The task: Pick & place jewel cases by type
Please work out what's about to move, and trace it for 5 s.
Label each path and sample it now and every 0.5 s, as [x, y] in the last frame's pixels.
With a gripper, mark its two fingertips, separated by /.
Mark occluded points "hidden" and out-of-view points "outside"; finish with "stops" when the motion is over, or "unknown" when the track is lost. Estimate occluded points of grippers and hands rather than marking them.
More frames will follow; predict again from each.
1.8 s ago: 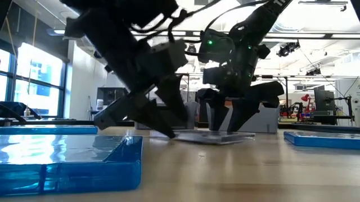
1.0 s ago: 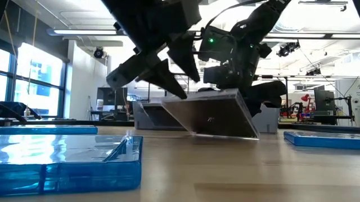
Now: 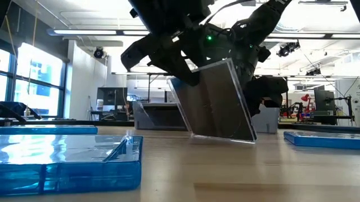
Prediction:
clear jewel case with black insert: [214, 102] [211, 101] [202, 102] [182, 103] [172, 65] [162, 86] [164, 98] [168, 100] [166, 107] stops
robot's left gripper: [205, 73]/[194, 85] [199, 80]/[190, 88] [189, 87]/[187, 88] [171, 85]/[168, 87] [163, 52]/[162, 55] [155, 77]/[155, 79] [166, 90]/[166, 92] [170, 93]/[169, 95] [171, 92]/[167, 99] [155, 68]/[150, 76] [104, 35]/[105, 39]
robot's right gripper: [225, 140]/[209, 137] [222, 137]/[207, 136] [217, 137]/[204, 134] [216, 94]/[206, 90] [227, 7]/[221, 10] outside outside/[226, 2] outside/[226, 2] outside/[226, 2] outside/[226, 2] [232, 19]/[224, 23]

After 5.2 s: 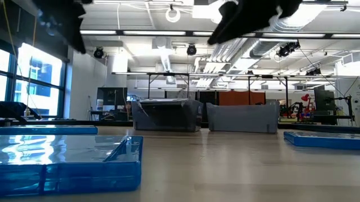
translucent blue disc case: [47, 130] [47, 130] [47, 130] [50, 130] [53, 131] [71, 131] [96, 131] stops
robot's left gripper: [83, 50]/[87, 52] [72, 91]/[80, 91] [60, 115]/[65, 117] [102, 119]/[105, 119] [91, 108]/[92, 110] [70, 126]/[72, 128] [112, 116]/[115, 115] [90, 119]/[93, 120] [93, 122]/[97, 120] [83, 131]/[89, 125] [86, 132]/[94, 123]
robot's right gripper: [217, 41]/[210, 42] [191, 70]/[188, 68] [190, 69]/[187, 68] [189, 67]/[186, 66] [190, 68]/[186, 67] [191, 70]/[187, 69] [191, 69]/[187, 68] [154, 85]/[156, 84] [142, 103]/[149, 105] [134, 123]/[144, 124] [138, 126]/[148, 128]

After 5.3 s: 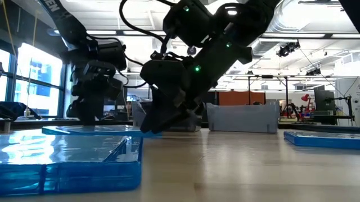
translucent blue disc case: [100, 131] [100, 132] [100, 133] [101, 133] [109, 125] [126, 110] [137, 102] [141, 103] [148, 102] [154, 97] [158, 96]
robot's left gripper: [95, 127]/[102, 115] [94, 119]/[101, 104] [89, 133]/[100, 123] [90, 136]/[100, 129] [103, 117]/[110, 107] [124, 93]/[130, 80] [143, 73]/[147, 57] [142, 76]/[147, 60] [154, 73]/[160, 56] [177, 59]/[180, 34] [181, 46]/[182, 20]
robot's right gripper: [143, 130]/[153, 131] [150, 136]/[160, 136] [153, 140]/[162, 140] [152, 140]/[161, 139] [160, 144]/[168, 141] [165, 146]/[173, 143] [164, 131]/[172, 127] [164, 128]/[172, 124] [169, 126]/[176, 122] [187, 129]/[194, 124] [191, 129]/[198, 123]

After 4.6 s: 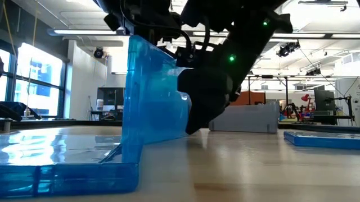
translucent blue disc case: [156, 96] [159, 95] [160, 95] [160, 95] [141, 112] [118, 131] [116, 131] [115, 132] [115, 132] [116, 132] [130, 122]
robot's left gripper: [174, 58]/[177, 32] [184, 37]/[185, 10] [144, 58]/[147, 38] [146, 54]/[150, 33] [149, 64]/[155, 45] [119, 79]/[122, 68] [78, 113]/[76, 111] [75, 118]/[71, 115] [85, 118]/[81, 113] [71, 125]/[68, 121] [83, 134]/[78, 125]
robot's right gripper: [189, 130]/[196, 125] [191, 129]/[198, 123] [191, 129]/[198, 123] [191, 130]/[198, 123] [190, 129]/[196, 123] [187, 128]/[194, 122] [184, 121]/[186, 111] [168, 123]/[164, 107] [157, 128]/[151, 109] [158, 137]/[150, 118] [158, 140]/[148, 121]

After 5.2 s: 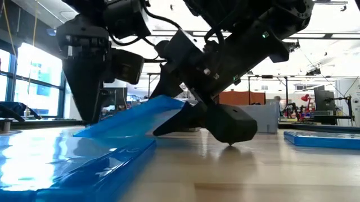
translucent blue disc case: [135, 118] [157, 102] [185, 75] [222, 75] [258, 81] [251, 100] [247, 111] [245, 115] stops
translucent blue disc case: [63, 167] [63, 167] [63, 167] [63, 167] [63, 167] [63, 167] [63, 167] [63, 167] [75, 163] [133, 144] [181, 137]
robot's left gripper: [90, 132]/[85, 120] [87, 132]/[84, 119] [100, 106]/[96, 88] [110, 108]/[105, 94] [121, 109]/[118, 100] [128, 110]/[127, 103] [109, 112]/[105, 104] [44, 103]/outside [47, 142]/outside [146, 134]/[136, 144] [174, 119]/[176, 117]
robot's right gripper: [158, 136]/[148, 118] [163, 116]/[162, 114] [201, 70]/[201, 68] [219, 37]/[219, 36] [255, 77]/[256, 76] [254, 88]/[254, 87] [246, 81]/[247, 78] [218, 50]/[218, 51] [215, 2]/[213, 9] [227, 32]/[222, 37] [215, 101]/[211, 99]

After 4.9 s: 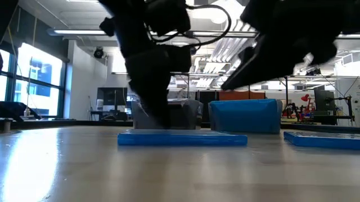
translucent blue disc case: [182, 137] [179, 137] [178, 137] [170, 144] [166, 144] [166, 144] [165, 144] [164, 141] [186, 99] [184, 96] [182, 92]
robot's left gripper: [167, 128]/[167, 127] [157, 122]/[159, 123] [152, 128]/[155, 129] [120, 133]/[119, 122] [141, 102]/[146, 97] [137, 127]/[140, 122] [136, 138]/[140, 128] [141, 123]/[145, 101] [164, 66]/[163, 33] [173, 87]/[170, 63] [181, 88]/[172, 75]
robot's right gripper: [226, 84]/[222, 86] [196, 130]/[192, 118] [231, 147]/[224, 134] [249, 147]/[243, 133] [263, 148]/[257, 138] [256, 146]/[254, 136] [238, 154]/[242, 147] [236, 158]/[242, 150] [238, 159]/[241, 150] [221, 150]/[226, 142] [220, 145]/[224, 137]

